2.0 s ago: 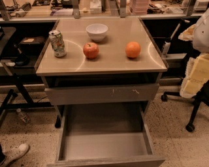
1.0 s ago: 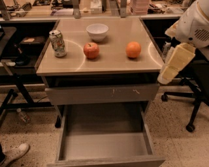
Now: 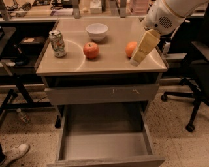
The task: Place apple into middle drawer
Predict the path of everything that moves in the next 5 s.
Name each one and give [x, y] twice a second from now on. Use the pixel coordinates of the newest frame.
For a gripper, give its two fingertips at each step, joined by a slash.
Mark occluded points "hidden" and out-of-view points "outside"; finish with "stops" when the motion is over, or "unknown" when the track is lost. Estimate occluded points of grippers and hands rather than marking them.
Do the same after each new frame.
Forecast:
robot gripper with yellow fingers: [134, 64]/[142, 25] [128, 63]/[139, 26] [120, 61]/[131, 28] [110, 59]/[121, 30] [102, 57]/[112, 31] [93, 57]/[102, 33] [87, 58]/[96, 35] [84, 59]/[92, 38] [84, 60]/[91, 40] [85, 61]/[92, 41] [87, 60]/[91, 46]

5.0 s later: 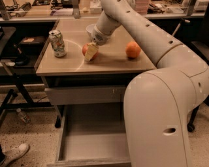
red apple: [90, 52] [90, 52] [91, 52] [97, 53] [100, 57] [103, 62] [108, 71] [108, 76] [107, 90] [107, 97] [105, 106]
robot gripper with yellow fingers: [87, 60]/[91, 46] [87, 60]/[91, 46] [88, 60]/[92, 47] [94, 61]/[98, 47] [96, 66]/[101, 52] [99, 72]/[103, 57] [103, 82]/[107, 66] [103, 86]/[107, 71] [101, 100]/[105, 86] [101, 107]/[105, 93] [98, 114]/[103, 102]

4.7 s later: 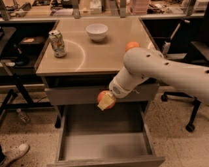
red apple: [107, 100] [104, 109] [102, 115] [101, 120] [100, 127] [99, 132] [98, 138] [99, 143] [100, 144] [100, 145] [104, 147]
robot gripper with yellow fingers: [101, 109]/[105, 96] [97, 117]/[102, 105] [95, 122]/[100, 111] [94, 126]/[99, 116] [92, 133]/[98, 123] [92, 137]/[97, 128] [91, 142]/[97, 133] [93, 147]/[98, 138] [93, 148]/[99, 140] [93, 149]/[99, 141] [92, 150]/[100, 139]

